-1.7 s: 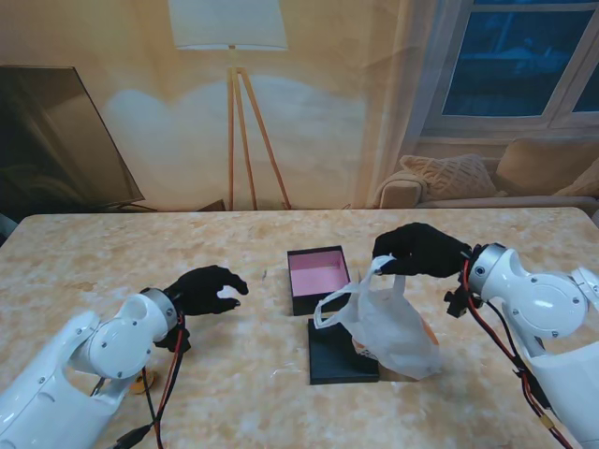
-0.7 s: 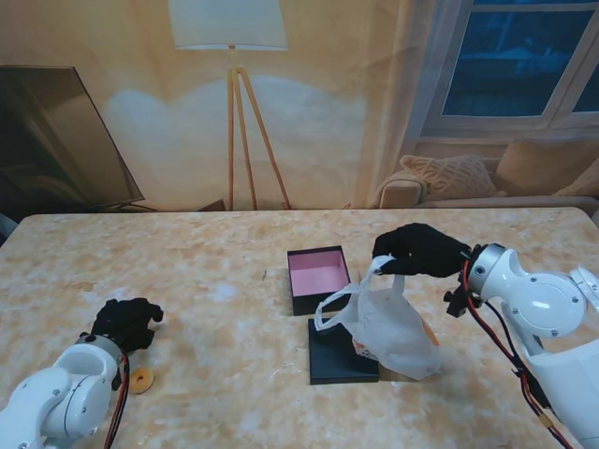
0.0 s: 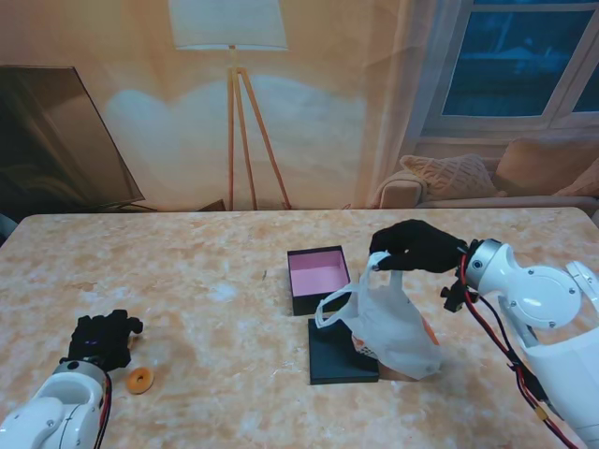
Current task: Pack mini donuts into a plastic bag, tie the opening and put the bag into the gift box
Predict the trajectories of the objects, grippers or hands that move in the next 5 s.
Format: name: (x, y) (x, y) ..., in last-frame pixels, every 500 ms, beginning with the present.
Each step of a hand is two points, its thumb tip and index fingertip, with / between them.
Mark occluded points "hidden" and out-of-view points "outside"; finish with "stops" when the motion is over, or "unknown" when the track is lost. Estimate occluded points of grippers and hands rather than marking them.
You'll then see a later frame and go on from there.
mini donut: (120, 342) (120, 342) (123, 344) (130, 349) (202, 310) (281, 283) (338, 282) (367, 290) hidden hidden hidden
left hand: (128, 351)/(139, 330) (125, 352)/(132, 331) (126, 352)/(131, 334) (130, 352)/(138, 338) (200, 310)/(209, 299) (279, 283)/(287, 272) (335, 282)/(344, 271) (359, 288)/(370, 277) (368, 300)/(381, 291) (367, 305)/(384, 298) (361, 300)/(371, 292)

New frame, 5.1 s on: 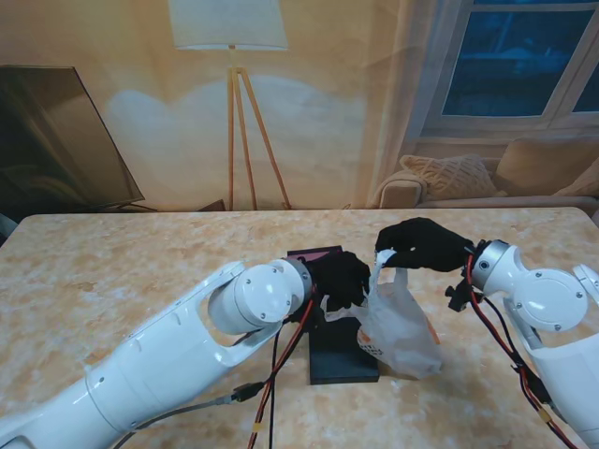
mini donut: hidden (139, 380) hidden hidden (139, 380) (139, 380) (138, 378) hidden (163, 372) (226, 314) (299, 278)
white plastic bag: (396, 326) (393, 324) (393, 324) (392, 321) (391, 318) (388, 315) stops
left hand: (359, 299)/(368, 291) (289, 316)/(299, 305) (226, 337)/(236, 326) (192, 355)/(201, 338) (159, 372)/(168, 351) (147, 384)/(154, 361) (144, 388)/(149, 367) (142, 387)/(148, 368) (157, 378)/(165, 363) (225, 315)/(232, 303) (298, 279)/(306, 266)
right hand: (384, 263)/(378, 254) (382, 263)/(377, 254) (380, 263)/(374, 254) (379, 258)/(373, 249) (378, 254)/(373, 244) (377, 251)/(373, 241) (377, 250)/(373, 241) (377, 250)/(373, 240) (378, 249)/(373, 240) (378, 250)/(373, 241) (380, 254)/(374, 245)

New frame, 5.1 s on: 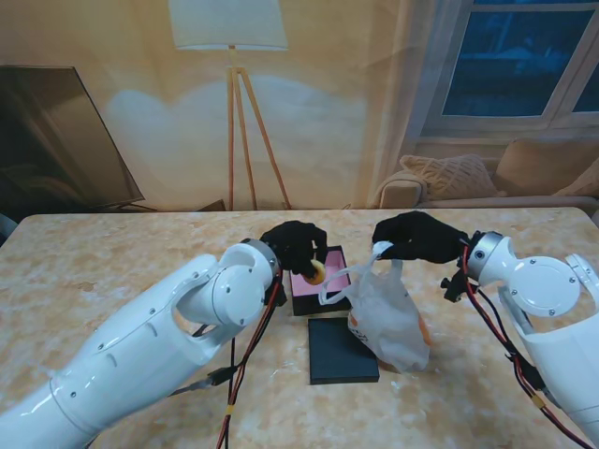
mini donut: (314, 272) (349, 271) (367, 278) (374, 282) (378, 285) hidden hidden hidden hidden hidden hidden
left hand: (313, 274)/(320, 261) (350, 272)/(357, 259) (362, 279)/(370, 264) (366, 284)/(377, 270) (370, 288)/(383, 277) (370, 292)/(384, 283) (362, 283)/(371, 275) (337, 272)/(338, 254) (335, 286)/(332, 271) (339, 297)/(339, 282) (341, 295)/(341, 282)
right hand: (380, 255)/(374, 246) (381, 257)/(376, 247) (382, 256)/(376, 247) (383, 256)/(377, 247) (384, 256)/(378, 246) (384, 256)/(379, 246) (385, 256)/(379, 247) (385, 256)/(379, 247) (385, 256)/(379, 247) (386, 257)/(382, 247) (389, 258)/(387, 247)

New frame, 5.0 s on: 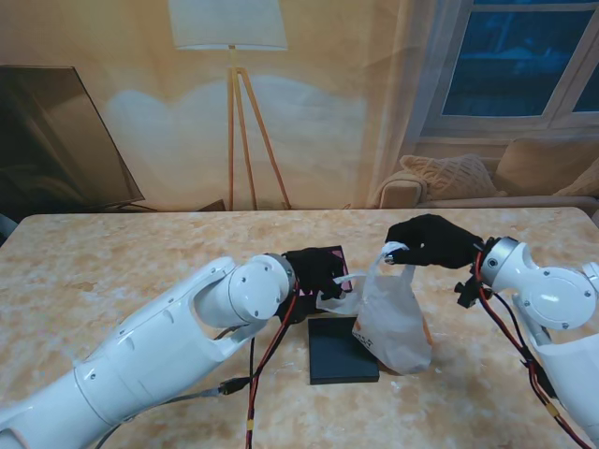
white plastic bag: (389, 317) (394, 313) (393, 298) (398, 291) (403, 293) (400, 291) (393, 293) stops
left hand: (341, 295)/(341, 282) (355, 287)/(348, 275) (366, 274)/(359, 267) (382, 280)/(374, 269) (392, 274)/(389, 263) (373, 271)/(377, 258) (344, 259)/(355, 250) (331, 269)/(344, 263) (331, 287)/(346, 285) (341, 301)/(357, 297) (353, 304)/(370, 288)
right hand: (389, 258)/(387, 247) (413, 249)/(409, 239) (423, 234)/(421, 224) (431, 231)/(428, 222) (431, 238)/(428, 229) (417, 240)/(414, 231) (415, 239)/(412, 230) (415, 239)/(411, 230) (414, 239)/(410, 230) stops

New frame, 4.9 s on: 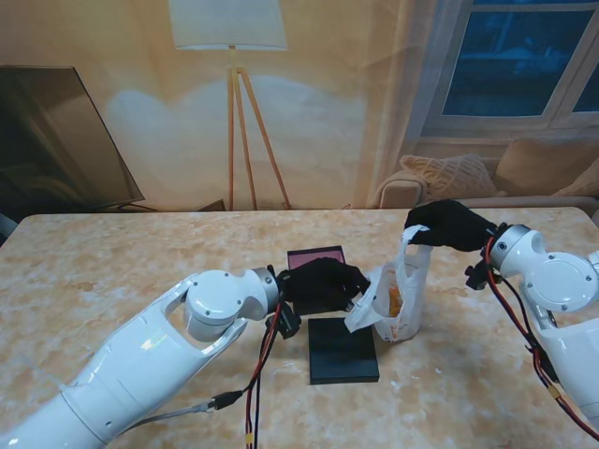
left hand: (351, 306)/(369, 290) (359, 294)/(374, 282) (363, 286)/(376, 274) (360, 288)/(374, 267) (367, 286)/(375, 260) (374, 284)/(376, 253) (379, 284)/(379, 256) (381, 280)/(379, 254) (378, 278)/(378, 253) (377, 280)/(377, 254) (381, 283)/(387, 262)
right hand: (411, 239)/(406, 231) (407, 243)/(402, 234) (403, 246)/(399, 237) (401, 247)/(397, 238) (401, 247)/(395, 238) (400, 247)/(393, 239) (395, 245)/(387, 237) (393, 245)/(385, 237) stops

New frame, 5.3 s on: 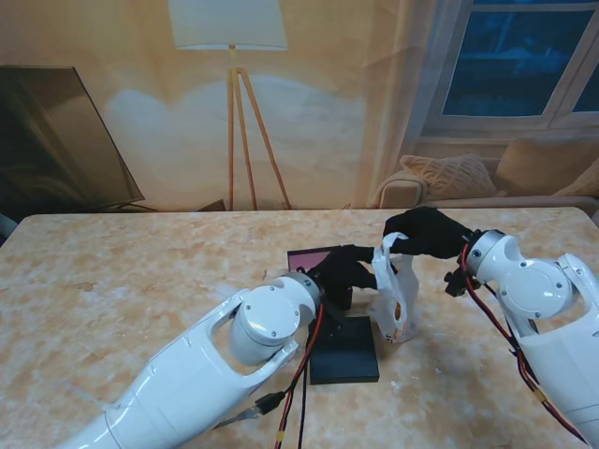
left hand: (383, 284)/(393, 267) (386, 291)/(387, 263) (387, 284)/(388, 264) (387, 283)/(400, 269) (382, 286)/(392, 272) (375, 290)/(382, 276) (371, 291)/(379, 278) (373, 288)/(385, 278) (372, 290)/(386, 280) (373, 292)/(387, 284) (375, 295)/(387, 287)

